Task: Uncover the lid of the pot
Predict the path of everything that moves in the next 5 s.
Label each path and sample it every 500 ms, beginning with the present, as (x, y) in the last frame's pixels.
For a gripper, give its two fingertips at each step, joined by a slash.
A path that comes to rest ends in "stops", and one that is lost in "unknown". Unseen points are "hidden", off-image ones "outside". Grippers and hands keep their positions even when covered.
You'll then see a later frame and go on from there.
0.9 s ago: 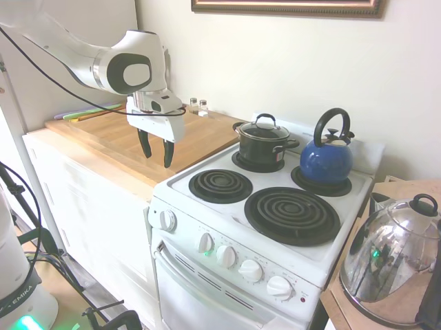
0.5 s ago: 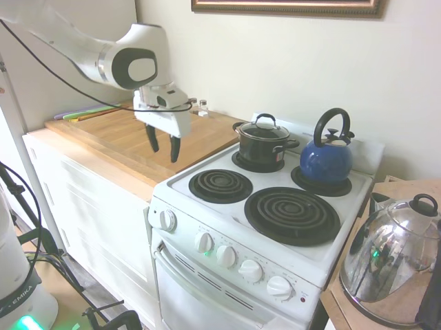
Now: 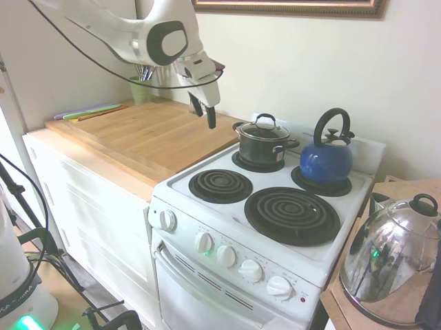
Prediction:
glass pot lid: (265, 129) (265, 129) (265, 129) (265, 129) (265, 129) (267, 128) (267, 122) (251, 92) (194, 84) (161, 119) (150, 135)
gripper: (211, 127)/(199, 116) (249, 113)/(242, 103) (265, 120)/(260, 109) (269, 120)/(264, 111) (268, 118)/(266, 114) (269, 116)/(269, 116) (274, 111)/(274, 111) (265, 81)/(265, 81) (192, 68)/(192, 68) (158, 109)/(158, 109) (150, 123)/(150, 123)

